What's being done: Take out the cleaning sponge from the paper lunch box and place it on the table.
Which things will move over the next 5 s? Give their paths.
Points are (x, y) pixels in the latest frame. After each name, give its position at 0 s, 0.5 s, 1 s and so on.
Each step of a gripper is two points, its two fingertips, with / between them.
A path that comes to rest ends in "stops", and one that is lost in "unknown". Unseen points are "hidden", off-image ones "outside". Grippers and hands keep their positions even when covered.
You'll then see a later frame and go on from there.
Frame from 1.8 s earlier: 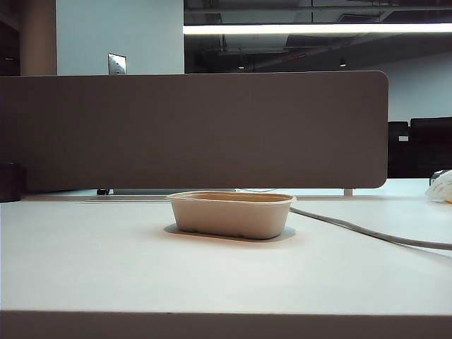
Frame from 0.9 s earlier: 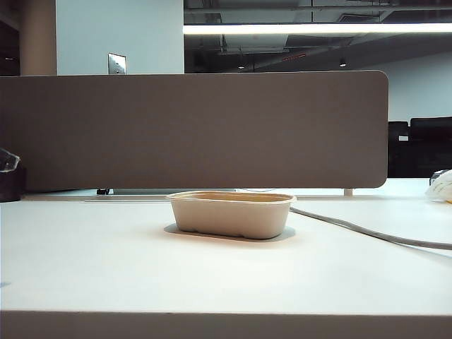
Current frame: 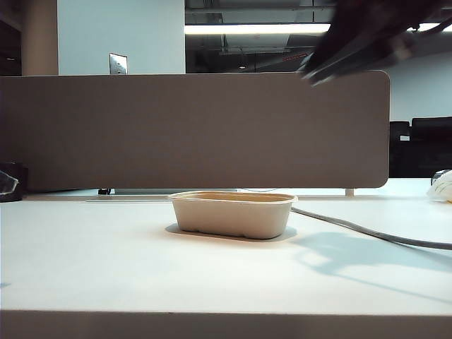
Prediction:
yellow and green cleaning sponge: hidden hidden hidden hidden (307, 147) (339, 210) (339, 247) stops
robot's left gripper: (6, 184)/(6, 184) (6, 184)/(6, 184) (6, 184)/(6, 184) (6, 184)/(6, 184) (6, 184)/(6, 184) (6, 184)/(6, 184) (6, 184)/(6, 184) outside outside outside outside
robot's right gripper: (301, 69)/(311, 76) (218, 160)/(239, 167) (212, 212)/(235, 210) (226, 195)/(228, 195) (300, 139)/(302, 139) (318, 203)/(344, 200) (314, 192)/(342, 192) (349, 92)/(351, 93) outside outside outside

